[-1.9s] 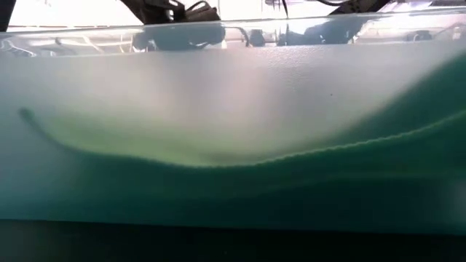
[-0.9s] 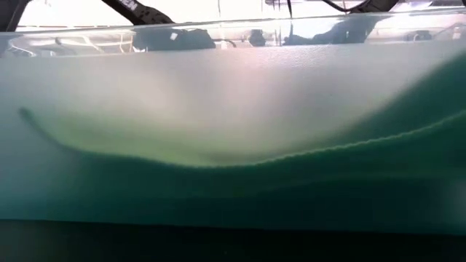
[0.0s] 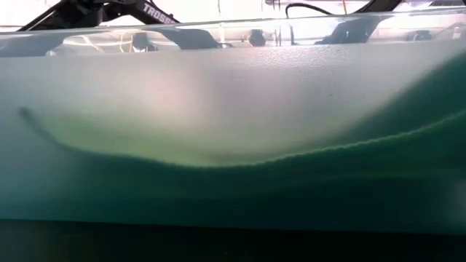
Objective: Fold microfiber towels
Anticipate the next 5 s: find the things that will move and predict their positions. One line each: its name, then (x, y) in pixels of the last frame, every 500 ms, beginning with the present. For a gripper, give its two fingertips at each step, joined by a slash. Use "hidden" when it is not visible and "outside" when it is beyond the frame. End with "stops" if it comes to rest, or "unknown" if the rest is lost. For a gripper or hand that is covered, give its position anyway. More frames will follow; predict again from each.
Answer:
left gripper: (222, 142)/(229, 142) (222, 134)/(229, 134) (216, 124)/(223, 124) (198, 120)/(205, 120) (189, 126)/(202, 126) (195, 136)/(216, 135) (200, 143)/(221, 141) (200, 142)/(222, 140) (199, 140)/(221, 139) (193, 142)/(213, 140) (187, 144)/(205, 142)
right gripper: (273, 144)/(295, 146) (276, 143)/(295, 144) (281, 144)/(297, 146) (282, 147)/(293, 147) (286, 146)/(293, 146) (293, 119)/(301, 119) (295, 110)/(302, 110) (295, 111)/(302, 111) (294, 116)/(302, 116) (289, 129)/(300, 130) (285, 143)/(299, 144)

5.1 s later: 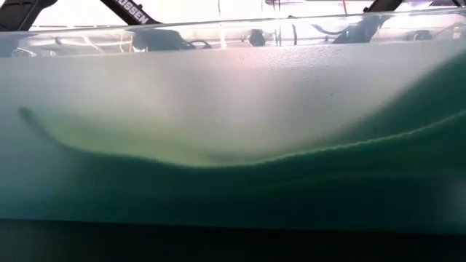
left gripper: (186, 144)/(204, 143) (189, 148)/(204, 146) (192, 149)/(204, 148) (193, 149)/(204, 148) (196, 151)/(207, 150) (199, 151)/(210, 150) (200, 151)/(210, 150) (200, 151)/(208, 151) (200, 151)/(208, 151) (198, 145)/(205, 145) (196, 136)/(203, 136)
right gripper: (284, 146)/(299, 147) (276, 148)/(293, 150) (269, 149)/(287, 151) (262, 149)/(280, 151) (259, 151)/(277, 152) (258, 152)/(274, 153) (260, 153)/(272, 153) (261, 153)/(270, 153) (262, 153)/(269, 153) (265, 142)/(272, 142) (264, 134)/(271, 134)

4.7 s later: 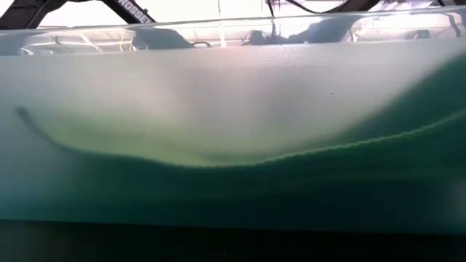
left gripper: (197, 142)/(204, 142) (195, 133)/(203, 133) (194, 124)/(201, 124) (191, 114)/(198, 114) (178, 102)/(186, 102) (175, 93)/(183, 93) (172, 88)/(179, 88) (168, 87)/(175, 87) (138, 87)/(146, 87) (120, 91)/(127, 91) (116, 95)/(124, 95)
right gripper: (266, 138)/(273, 138) (263, 130)/(270, 130) (261, 123)/(268, 123) (260, 115)/(267, 115) (266, 109)/(273, 109) (275, 112)/(282, 112) (280, 107)/(287, 107) (280, 96)/(288, 96) (273, 98)/(280, 98) (255, 124)/(262, 124) (240, 124)/(248, 124)

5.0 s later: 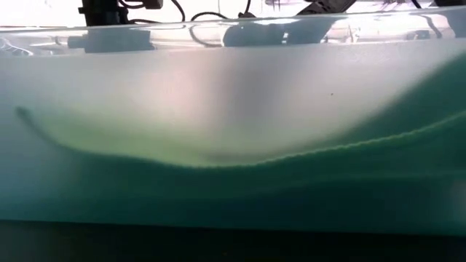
left gripper: (116, 95)/(124, 95) (119, 95)/(126, 95) (120, 95)/(127, 95) (124, 95)/(132, 95) (143, 98)/(150, 98) (166, 106)/(173, 106) (179, 118)/(187, 118) (192, 130)/(200, 130) (197, 137)/(207, 137) (187, 135)/(204, 134) (167, 120)/(193, 119)
right gripper: (240, 124)/(248, 124) (246, 122)/(254, 122) (254, 120)/(261, 120) (266, 117)/(274, 117) (279, 106)/(286, 106) (289, 96)/(297, 96) (294, 98)/(301, 98) (297, 98)/(304, 98) (298, 102)/(307, 102) (295, 111)/(309, 111) (295, 131)/(317, 132)

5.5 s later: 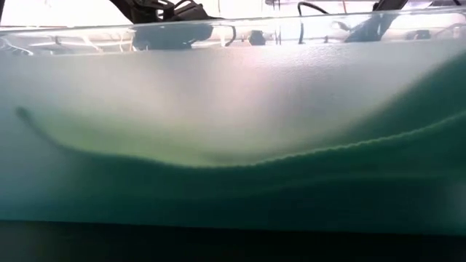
right gripper: (299, 142)/(320, 143) (299, 146)/(320, 147) (299, 146)/(320, 147) (299, 149)/(317, 151) (302, 149)/(309, 149) (306, 146)/(313, 146) (306, 146)/(313, 146) (305, 146)/(312, 146) (302, 146)/(309, 146) (300, 141)/(307, 141) (291, 138)/(299, 138)

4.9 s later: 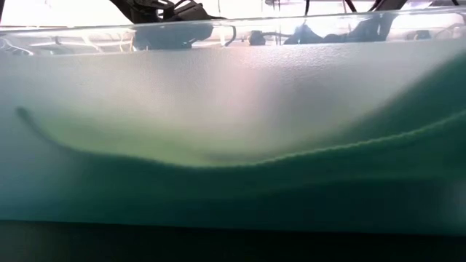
left gripper: (167, 120)/(193, 119) (167, 120)/(193, 119) (178, 127)/(204, 126) (178, 130)/(204, 128) (178, 131)/(204, 129) (183, 135)/(208, 134) (186, 141)/(209, 139) (186, 139)/(208, 138) (188, 142)/(210, 140) (190, 145)/(209, 144) (193, 146)/(205, 144)
right gripper: (291, 138)/(299, 138) (291, 138)/(299, 138) (291, 131)/(306, 131) (288, 140)/(309, 141) (282, 146)/(304, 148) stops

